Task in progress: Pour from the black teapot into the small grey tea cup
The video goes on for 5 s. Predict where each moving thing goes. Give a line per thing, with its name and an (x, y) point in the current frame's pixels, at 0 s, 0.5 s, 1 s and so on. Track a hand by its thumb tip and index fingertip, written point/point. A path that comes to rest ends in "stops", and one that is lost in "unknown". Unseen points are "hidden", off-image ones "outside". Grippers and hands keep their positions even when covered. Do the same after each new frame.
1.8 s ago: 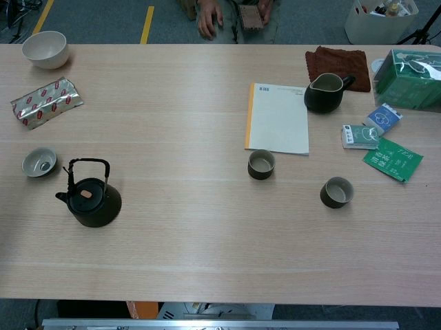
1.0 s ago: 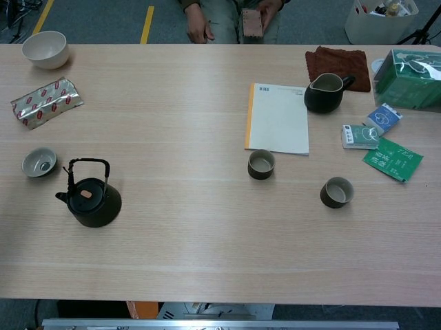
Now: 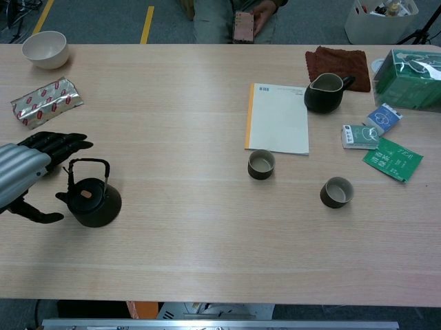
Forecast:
black teapot: (90, 196) (90, 196) (90, 196) (90, 196) (85, 195) (80, 195) (79, 195) (79, 195) (79, 195) (81, 194) (87, 190)
left robot hand: (63, 217)/(92, 144) (87, 211)/(117, 142) (108, 200)/(139, 129) (117, 186)/(145, 120) (109, 174)/(136, 112) (95, 156)/(118, 96) (75, 148)/(97, 85) (45, 169)/(74, 105) (39, 190)/(74, 128) (55, 201)/(88, 137) (68, 197)/(100, 133)
human hand on the right: (251, 13)/(254, 34) (256, 10)/(259, 33) (256, 10)/(258, 31) (256, 14)/(257, 30) (258, 16)/(259, 29) (259, 16)/(260, 29) (259, 16)/(259, 30) (259, 16)/(260, 31) (260, 17)/(261, 31) stops

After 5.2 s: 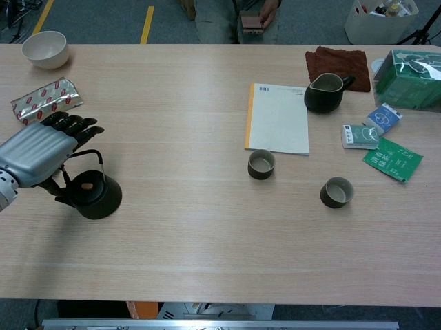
black teapot: (91, 188) (91, 188) (91, 188) (88, 188) (76, 187) (65, 190) (64, 196) (65, 200) (65, 202) (70, 200) (86, 188)
small brown pedal switch: (252, 23) (251, 22) (251, 23) (251, 22) (252, 20) (253, 20) (251, 20) (251, 20) (252, 22) (252, 21) (244, 17)
left robot hand: (72, 193)/(103, 130) (98, 181)/(127, 118) (116, 175)/(143, 112) (109, 163)/(132, 102) (76, 157)/(93, 98) (38, 166)/(57, 108) (20, 187)/(46, 127) (19, 208)/(50, 145) (21, 218)/(54, 153) (32, 220)/(68, 156) (54, 210)/(87, 147)
human hand on the right: (261, 19)/(263, 28) (256, 16)/(263, 27) (254, 16)/(262, 28) (255, 16)/(262, 28) (257, 16)/(263, 29) (257, 17)/(263, 29) (257, 15)/(264, 28) (259, 17)/(264, 29) (257, 13)/(264, 28) (256, 7)/(264, 26) (252, 8)/(255, 21)

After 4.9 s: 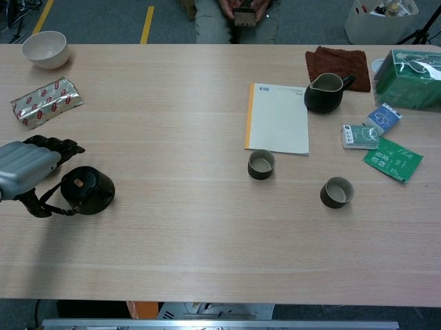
black teapot: (83, 191) (97, 175) (107, 163) (114, 153) stops
left robot hand: (51, 214)/(84, 151) (68, 193)/(97, 130) (80, 179)/(106, 118) (85, 167)/(107, 106) (74, 174)/(95, 110) (87, 177)/(105, 131) (94, 187)/(111, 153) (99, 189)/(112, 157) (97, 188)/(109, 156) (93, 192)/(105, 160) (91, 197)/(104, 167)
human hand on the left: (238, 5)/(233, 18) (236, 11)/(230, 21) (235, 14)/(229, 21) (236, 12)/(229, 23) (233, 15)/(229, 22) (235, 12)/(229, 23) (236, 12)/(229, 23) (237, 11)/(229, 23) (237, 12)/(229, 23) (235, 14)/(233, 24) (236, 16)/(236, 27)
human hand on the right: (253, 7)/(256, 21) (248, 11)/(252, 22) (246, 12)/(251, 23) (245, 14)/(250, 25) (247, 13)/(251, 23) (247, 12)/(251, 23) (247, 12)/(250, 25) (247, 12)/(251, 25) (247, 12)/(251, 25) (251, 10)/(255, 26) (254, 9)/(257, 26)

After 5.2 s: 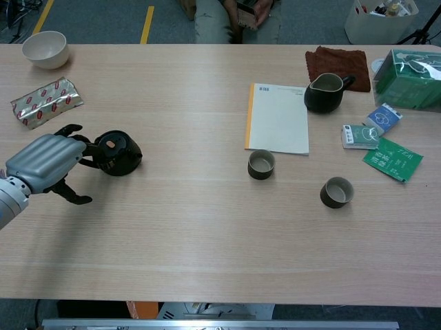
black teapot: (114, 153) (114, 155) (114, 155) (113, 158) (112, 160) (112, 164) (109, 175) (94, 162) (82, 156) (69, 149) (60, 144)
small brown pedal switch: (247, 16) (242, 19) (245, 19) (238, 19) stops
left robot hand: (91, 199)/(103, 169) (92, 203)/(103, 173) (92, 208)/(103, 179) (97, 207)/(104, 182) (102, 204)/(102, 184) (105, 190)/(93, 174) (103, 177)/(81, 168) (100, 155)/(62, 152) (93, 133)/(48, 140) (85, 118)/(35, 131) (77, 114)/(26, 127)
human hand on the left: (236, 17)/(237, 29) (238, 10)/(234, 20) (241, 10)/(235, 22) outside outside outside outside outside outside outside outside
human hand on the right: (254, 9)/(258, 25) (250, 12)/(253, 26) (252, 10)/(256, 26) (247, 12)/(248, 27) stops

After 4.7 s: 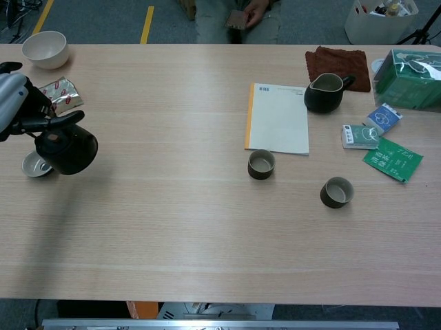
black teapot: (63, 146) (59, 143) (54, 138) (50, 133) (36, 128) (28, 131) (27, 137) (22, 137) (18, 138) (16, 140) (15, 141)
small grey tea cup: (261, 164) (261, 164) (261, 164) (261, 164) (261, 164) (261, 164) (261, 164) (261, 164) (261, 164) (259, 163) (240, 156)
left robot hand: (83, 113)/(30, 128) (73, 114)/(24, 126) (66, 119)/(22, 123) (59, 123)/(19, 120) (47, 118)/(7, 115) (40, 121)/(1, 119) (38, 127)/(1, 124) (33, 128)/(0, 126) (29, 128)/(0, 127) (27, 130)/(0, 129) (25, 131)/(0, 130)
right robot hand: outside outside outside (440, 131)/(424, 86) (369, 147)/(336, 106) (322, 158)/(290, 124) (299, 168)/(270, 140) (285, 171)/(256, 145) (276, 172)/(248, 150) (271, 171)/(247, 153) (251, 164)/(229, 146)

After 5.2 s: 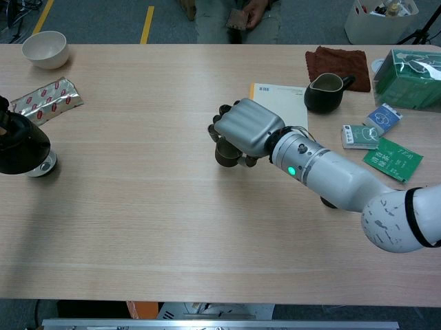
black teapot: (14, 141) (14, 141) (11, 143) (7, 144) (3, 145) (3, 145) (12, 142) (37, 141) (59, 137) (83, 134) (99, 133)
small grey tea cup: (229, 151) (181, 158) (169, 162) (170, 166) (171, 168) (167, 166) stops
left robot hand: (25, 131)/(0, 130) (25, 131)/(0, 130) (21, 133)/(0, 132) (16, 135)/(0, 134) (12, 137)/(0, 136) (12, 137)/(0, 136) (23, 133)/(0, 131) (50, 132)/(11, 129) (75, 130)/(35, 127) (102, 130)/(61, 125) (120, 132)/(79, 126)
right robot hand: (240, 160)/(217, 141) (192, 166)/(168, 148) (180, 169)/(158, 152) (179, 173)/(159, 157) (180, 176)/(156, 157) (178, 175)/(136, 144) (207, 138)/(159, 103) (322, 100)/(278, 49) (401, 94)/(365, 28) (436, 99)/(408, 29) (440, 102)/(427, 32)

